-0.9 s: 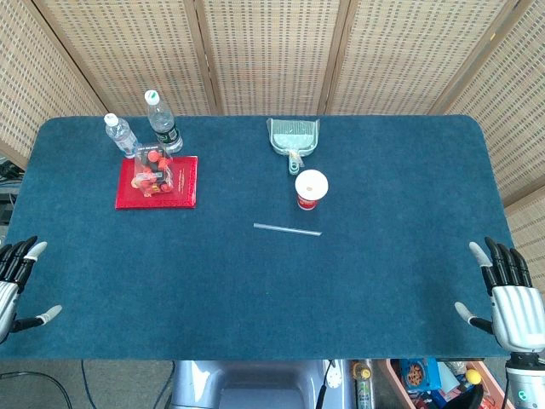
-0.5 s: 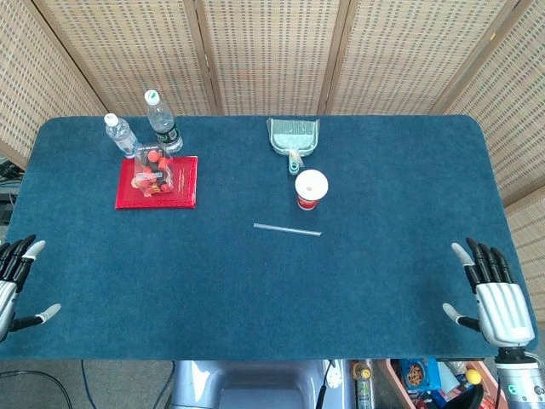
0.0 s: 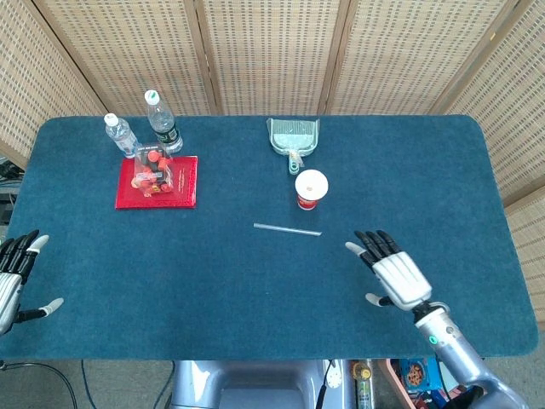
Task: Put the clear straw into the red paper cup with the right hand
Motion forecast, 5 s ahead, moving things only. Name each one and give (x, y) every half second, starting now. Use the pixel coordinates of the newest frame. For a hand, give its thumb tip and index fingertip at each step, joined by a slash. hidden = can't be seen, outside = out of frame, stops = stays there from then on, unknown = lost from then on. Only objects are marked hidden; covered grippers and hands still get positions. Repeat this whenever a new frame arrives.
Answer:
clear straw: (288, 229) (288, 229) (288, 229) (288, 229) (288, 230) (287, 231) (286, 229) (272, 227) (245, 211) (279, 161) (300, 157)
left robot hand: (62, 300)/(48, 236) (58, 292)/(41, 229) (54, 290)/(34, 226) (50, 289)/(28, 226) (49, 289)/(27, 225) (47, 287)/(24, 224) (47, 287)/(24, 224) (49, 288)/(28, 224) (53, 288)/(34, 225) (56, 287)/(36, 224) (59, 286)/(40, 223)
right robot hand: (367, 296)/(347, 245) (309, 266)/(289, 223) (287, 250)/(277, 216) (277, 236)/(275, 219) (269, 231)/(270, 222) (268, 230)/(269, 223) (268, 229)/(268, 223) (254, 229)/(254, 223) (231, 212)/(229, 205) (268, 153)/(265, 146) (291, 148)/(290, 139)

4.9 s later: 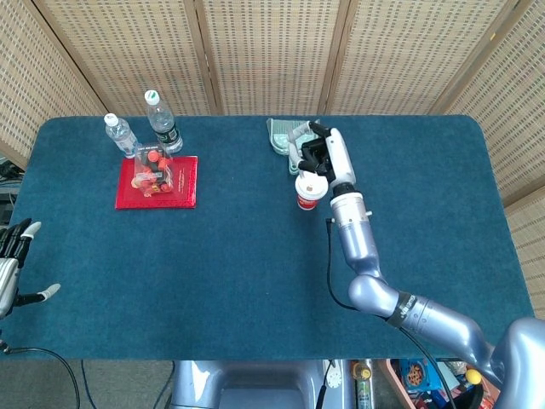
clear straw: (301, 156) (296, 160) (296, 164) (296, 167) (296, 168) (296, 169) (297, 170) (298, 174) (301, 180) (305, 186) (308, 189)
right robot hand: (292, 147)/(291, 138) (288, 153)/(287, 144) (287, 157)/(287, 150) (287, 161)/(286, 154) (286, 162)/(285, 156) (285, 163)/(285, 157) (287, 164)/(287, 158) (290, 168)/(291, 162) (295, 174)/(296, 168) (297, 180)/(298, 174) (298, 182)/(300, 176)

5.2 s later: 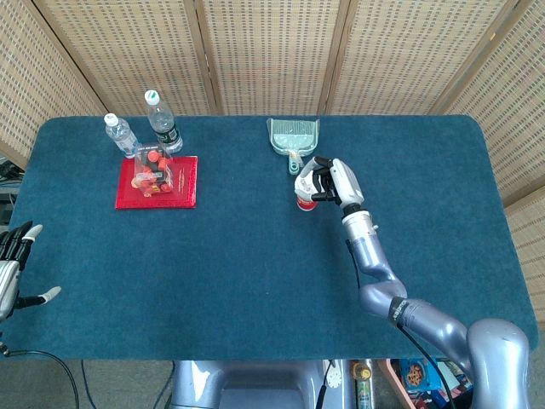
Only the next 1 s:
right robot hand: (299, 181)/(301, 176) (337, 203)/(336, 153) (418, 262)/(417, 203)

